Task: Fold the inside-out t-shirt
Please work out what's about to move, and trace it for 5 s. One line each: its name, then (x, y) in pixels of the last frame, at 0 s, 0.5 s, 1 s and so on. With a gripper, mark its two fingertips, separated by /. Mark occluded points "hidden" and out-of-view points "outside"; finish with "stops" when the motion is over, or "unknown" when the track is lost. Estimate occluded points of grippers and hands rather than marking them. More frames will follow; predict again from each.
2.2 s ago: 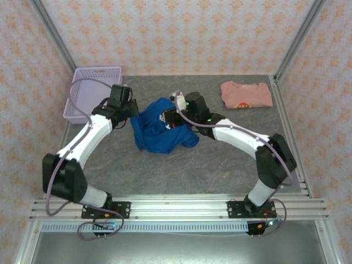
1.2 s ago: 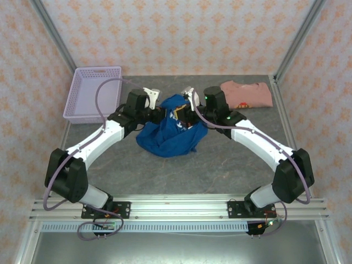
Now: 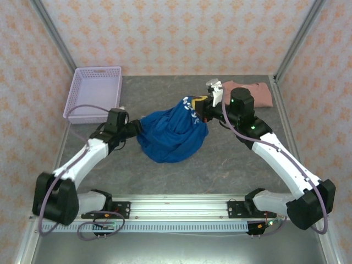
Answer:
blue t-shirt: (174, 131) (189, 132) (186, 125) (187, 129) (187, 134) (185, 134) (183, 134) (186, 140) (179, 142) (180, 145) (183, 142)
robot's left gripper: (128, 129)/(138, 126) (151, 122)/(166, 124) (169, 117)/(169, 117) (143, 125)/(147, 125) (156, 122)/(169, 123) (174, 125)/(175, 125) (161, 83)/(161, 83) (160, 103)/(160, 103) (145, 128)/(145, 128) (142, 138)/(142, 138) (142, 138)/(142, 138)
robot's right gripper: (193, 101)/(193, 100) (191, 102)/(191, 102) (194, 101)/(195, 101) (201, 105)/(201, 105) (200, 126)/(200, 126) (207, 143)/(207, 143) (215, 134)/(218, 133) (190, 122)/(200, 117) (171, 166)/(175, 164) (163, 137)/(174, 132) (171, 130)/(171, 130)

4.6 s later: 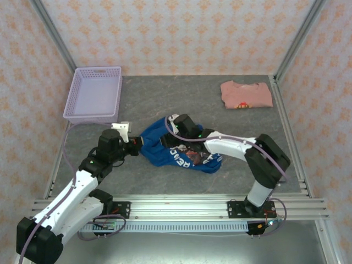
blue t-shirt: (180, 145) (183, 141) (179, 112) (210, 76) (210, 116) (200, 143) (198, 146) (198, 146) (199, 145) stops
robot's left gripper: (142, 138)/(142, 138) (141, 136)/(141, 136) (137, 72)/(137, 72) (180, 50)/(180, 50) (161, 86)/(161, 86) (147, 145)/(147, 145) (142, 152)/(142, 152) (150, 150)/(163, 153) (170, 149)/(170, 149) (168, 143)/(168, 143) (168, 143)/(168, 143)
robot's right gripper: (163, 139)/(174, 134) (175, 121)/(175, 121) (200, 63)/(200, 63) (250, 12)/(250, 12) (189, 42)/(192, 42) (181, 139)/(191, 136) (185, 156)/(185, 156) (190, 154)/(190, 154) (194, 150)/(194, 150) (206, 148)/(207, 148) (185, 156)/(191, 152)

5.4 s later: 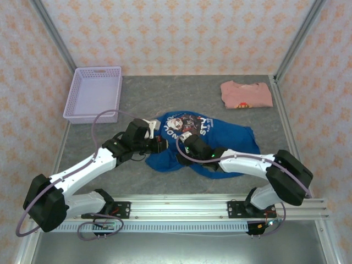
robot's left gripper: (167, 144)/(167, 144) (165, 145)/(165, 145) (152, 140)/(154, 140) (162, 149)/(170, 152) (177, 142)/(180, 144) (180, 131)/(180, 131) (179, 132)/(179, 132) (179, 131)/(179, 131) (179, 133)/(179, 133) (172, 126)/(175, 125) (161, 140)/(168, 139)
robot's right gripper: (179, 155)/(187, 151) (178, 147)/(178, 147) (176, 140)/(176, 140) (178, 131)/(178, 131) (178, 131)/(178, 131) (192, 130)/(198, 131) (185, 149)/(186, 149) (198, 146)/(206, 143) (181, 145)/(188, 140) (185, 137)/(185, 137) (187, 130)/(187, 130)

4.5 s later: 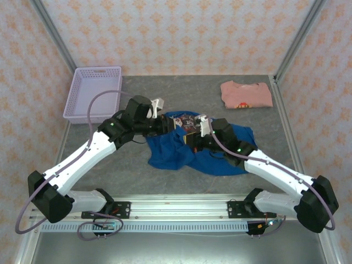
robot's left gripper: (173, 126)/(175, 126) (161, 139)/(168, 139) (172, 140)/(179, 141) (177, 125)/(177, 125) (168, 135)/(168, 135) (170, 139)/(170, 139) (169, 138)/(169, 138) (149, 126)/(157, 127) (154, 139)/(161, 139) (164, 135)/(168, 134) (169, 134)/(169, 134)
robot's right gripper: (185, 137)/(185, 137) (187, 130)/(187, 130) (188, 130)/(188, 130) (193, 130)/(193, 130) (202, 127)/(204, 127) (188, 147)/(197, 138) (181, 141)/(181, 141) (171, 134)/(171, 134) (173, 128)/(173, 128) (173, 128)/(173, 128) (176, 128)/(176, 128)

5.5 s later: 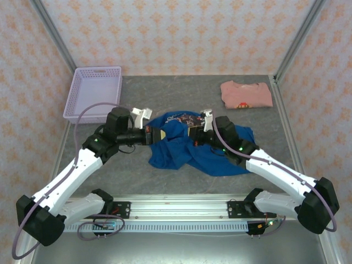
blue t-shirt: (200, 143) (201, 144) (200, 144) (199, 142) (191, 129) (180, 117) (180, 126) (183, 127) (189, 132) (187, 134) (186, 135)
robot's left gripper: (164, 134)/(164, 134) (161, 151)/(161, 151) (143, 134)/(155, 131) (150, 127)/(158, 125) (151, 91)/(151, 91) (141, 152)/(153, 152) (155, 147)/(167, 148) (169, 140)/(169, 140) (169, 141)/(169, 141) (169, 144)/(169, 144) (144, 143)/(155, 143)
robot's right gripper: (189, 129)/(189, 129) (190, 148)/(190, 148) (198, 125)/(209, 125) (198, 119)/(210, 117) (206, 93)/(206, 93) (206, 146)/(216, 145) (184, 137)/(195, 135) (200, 137)/(201, 137) (205, 144)/(216, 142) (185, 150)/(189, 147) (182, 133)/(182, 133)

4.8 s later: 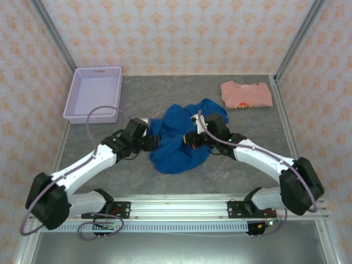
robot's left gripper: (147, 141)/(156, 141) (160, 151)/(172, 154) (175, 139)/(175, 139) (181, 142)/(181, 142) (156, 139)/(167, 141) (172, 151)/(177, 153) (174, 145)/(180, 146) (175, 144)/(175, 144) (176, 149)/(176, 149) stops
robot's right gripper: (185, 138)/(185, 138) (181, 131)/(181, 131) (191, 131)/(192, 131) (190, 149)/(202, 145) (186, 140)/(186, 140) (185, 138)/(185, 138) (185, 139)/(185, 139) (195, 137)/(197, 137) (186, 149)/(195, 142) (190, 149)/(194, 145) (181, 148)/(183, 146)

